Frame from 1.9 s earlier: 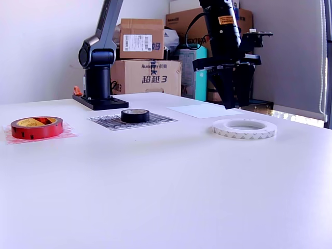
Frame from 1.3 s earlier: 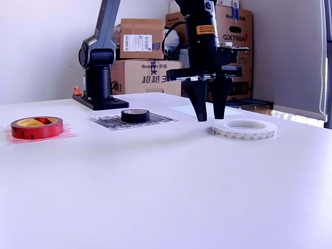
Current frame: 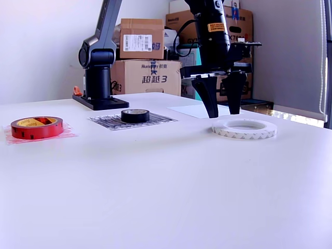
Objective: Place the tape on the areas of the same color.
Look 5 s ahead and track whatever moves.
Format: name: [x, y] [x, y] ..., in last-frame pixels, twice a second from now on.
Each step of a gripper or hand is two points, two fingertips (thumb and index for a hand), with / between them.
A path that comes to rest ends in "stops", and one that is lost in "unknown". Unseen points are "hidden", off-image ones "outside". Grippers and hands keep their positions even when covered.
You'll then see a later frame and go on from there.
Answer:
white tape roll: [244, 129] [244, 129] [245, 129] [244, 129] [241, 128] [236, 109] [224, 73] [206, 83] [204, 97] [204, 101] [205, 103]
black robot gripper: [214, 117]/[234, 114] [210, 127]/[231, 123] [209, 131]/[231, 127] [210, 132]/[229, 128] [211, 133]/[225, 129] [210, 114]/[221, 109] [205, 76]/[213, 72] [194, 86]/[201, 82] [191, 101]/[198, 97] [191, 105]/[198, 101] [192, 108]/[199, 103]

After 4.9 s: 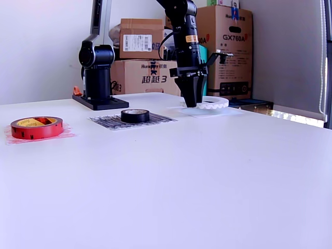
white tape roll: [204, 103] [207, 105] [205, 106] [204, 108] [206, 106] [207, 106] [211, 105] [210, 108] stops
black robot gripper: [191, 107]/[199, 103] [195, 110]/[201, 105] [194, 110]/[200, 106] [192, 110]/[202, 107] [195, 107]/[204, 105] [198, 106]/[207, 103] [204, 104]/[212, 102] [201, 96]/[209, 93] [189, 61]/[195, 58] [176, 27]/[181, 23] outside
human hand: outside outside outside outside outside [328, 123]/[331, 128] [324, 122]/[329, 128] outside outside [305, 110]/[312, 119] [308, 107]/[316, 115]

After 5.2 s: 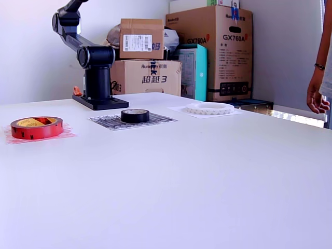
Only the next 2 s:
black robot gripper: outside outside outside [131, 20]/[137, 18] [131, 33]/[136, 31]
human hand: [310, 105]/[318, 113] [313, 114]/[319, 121] [304, 116]/[310, 122] [300, 119]/[304, 123] [309, 121]/[314, 126]

